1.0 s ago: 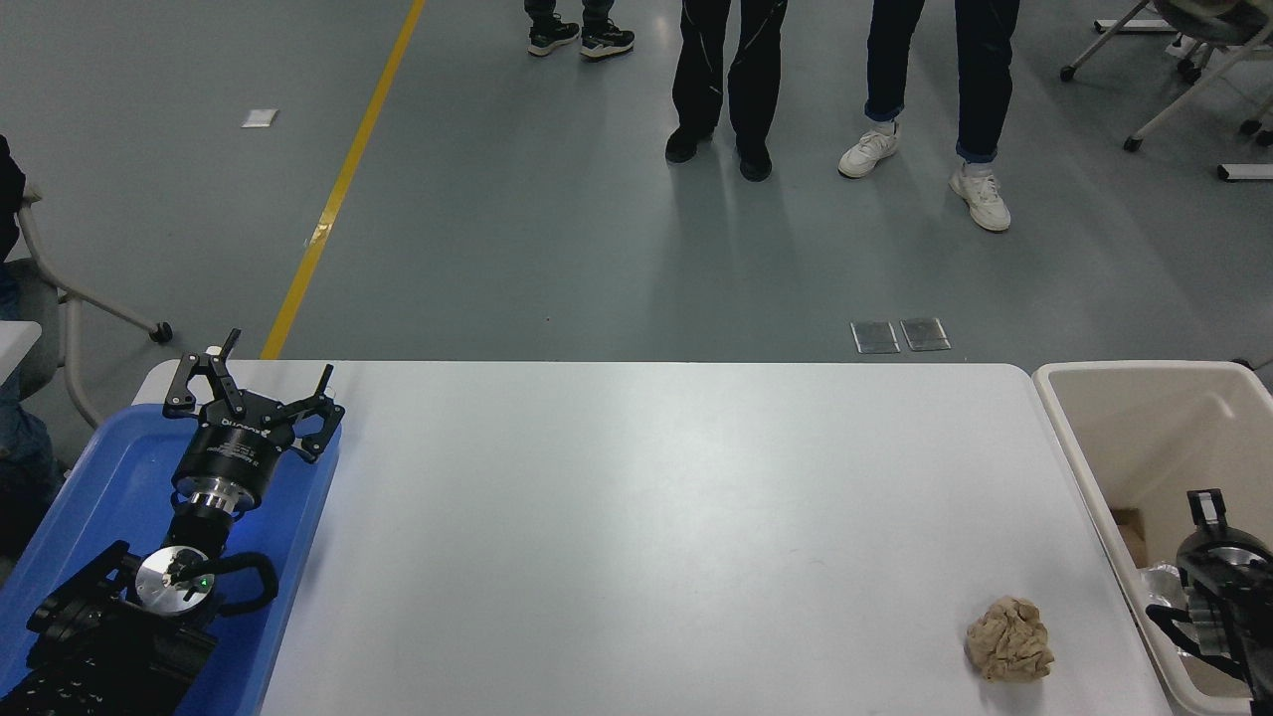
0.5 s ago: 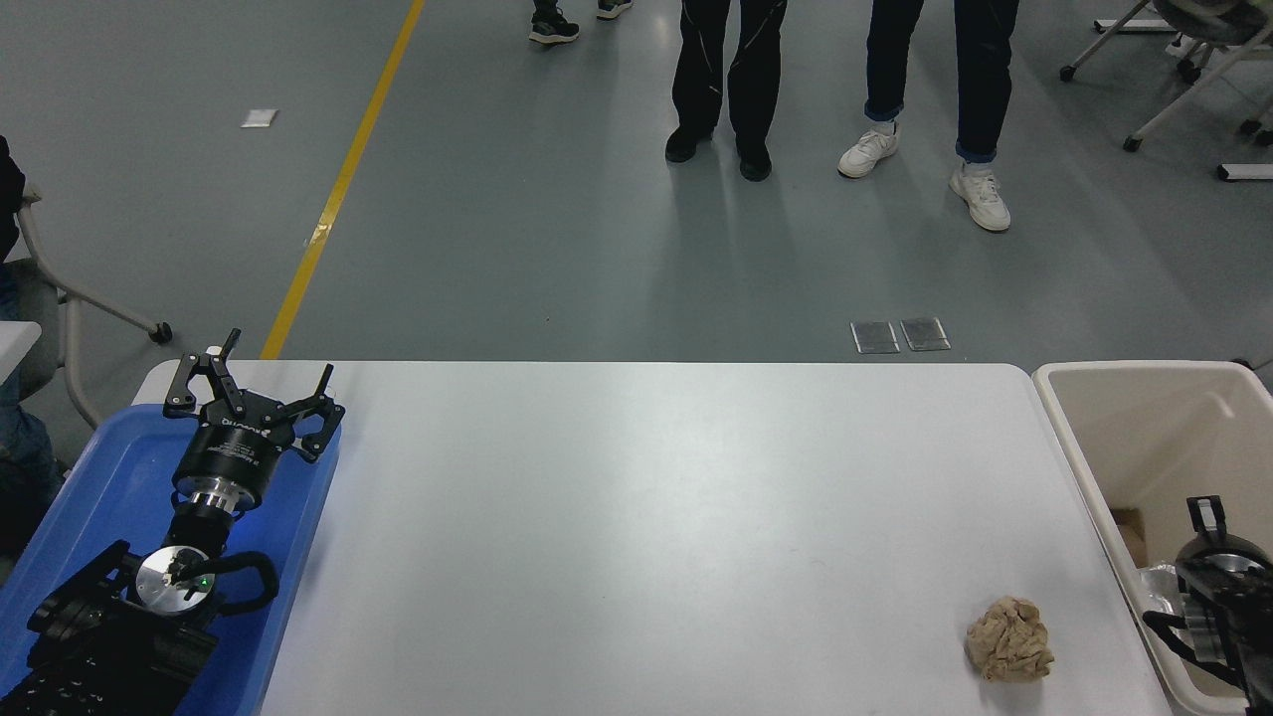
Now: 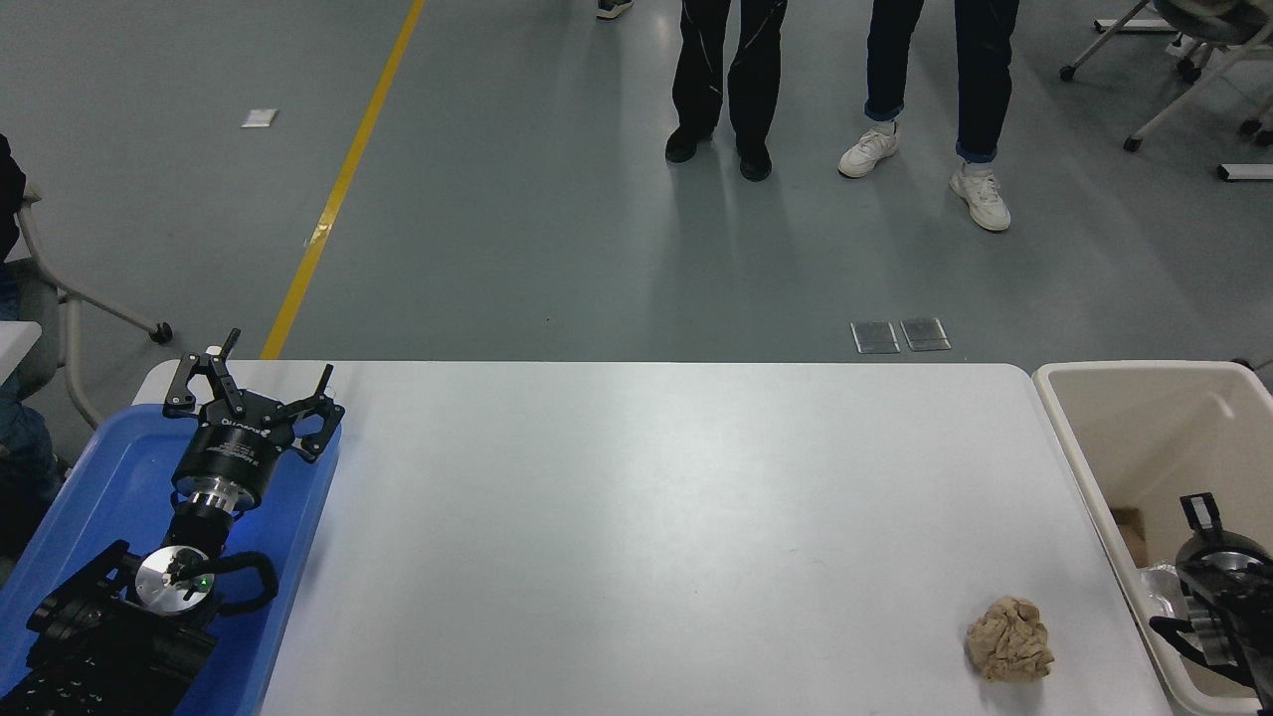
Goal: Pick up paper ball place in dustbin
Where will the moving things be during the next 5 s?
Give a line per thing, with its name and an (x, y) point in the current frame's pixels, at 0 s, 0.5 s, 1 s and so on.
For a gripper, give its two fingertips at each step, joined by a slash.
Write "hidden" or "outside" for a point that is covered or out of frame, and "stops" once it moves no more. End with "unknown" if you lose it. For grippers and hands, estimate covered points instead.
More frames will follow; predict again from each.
robot's right gripper: (1217, 533)/(1217, 533) (1166, 448)/(1196, 508) (1025, 398)/(1088, 461) (932, 380)/(1025, 422) (871, 391)/(982, 418) (887, 410)/(1000, 439) (984, 478)/(1079, 532) (1031, 586)/(1122, 643) (997, 616)/(1082, 668) (1006, 643)/(1006, 643) (1003, 626)/(1003, 626)

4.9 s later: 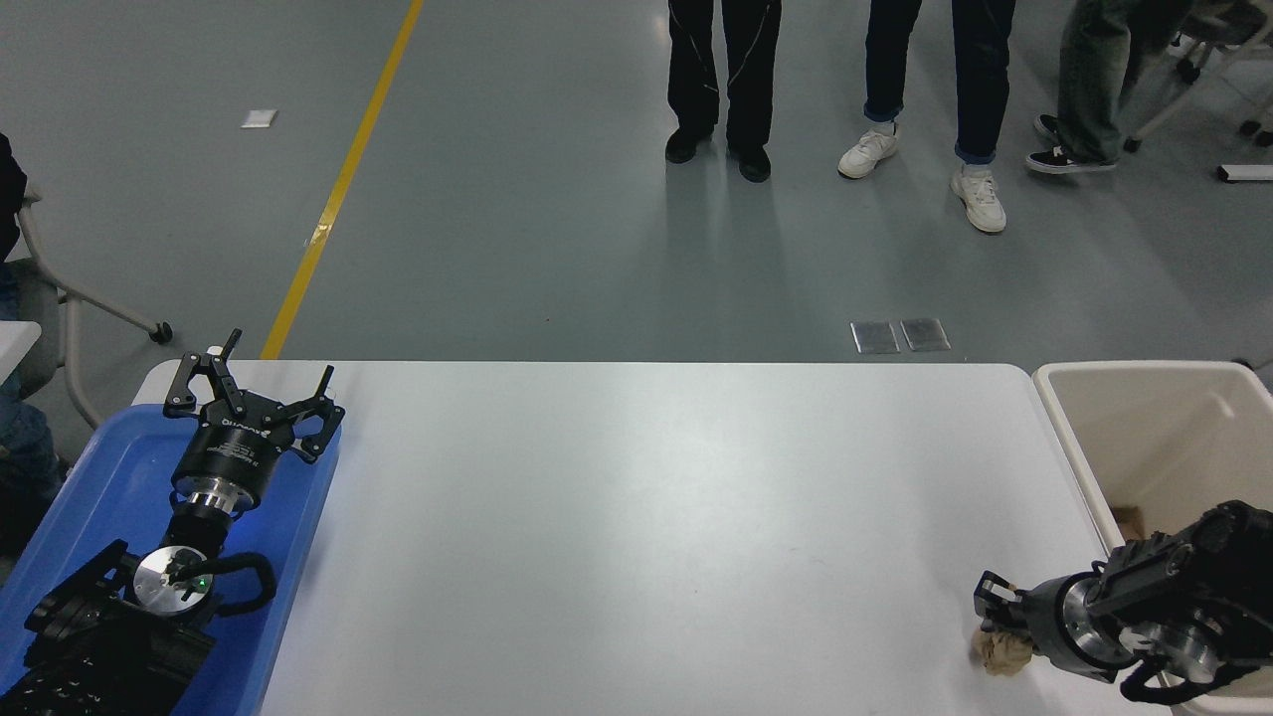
crumpled brown paper ball: (1006, 638) (1019, 582) (1026, 481) (1046, 387) (1106, 397) (1177, 453) (1216, 502) (1217, 519) hidden hidden hidden
robot's right gripper: (1003, 629)/(1003, 629) (1018, 575)/(1018, 575) (997, 437)/(997, 437) (1000, 400)/(1000, 400) (1095, 391)/(1095, 391) (1166, 436)/(1166, 436) (1227, 494)/(1227, 494) (1202, 489)/(1268, 555) (1191, 477)/(1255, 541) (1142, 434)/(1200, 498) (984, 424)/(1063, 467)

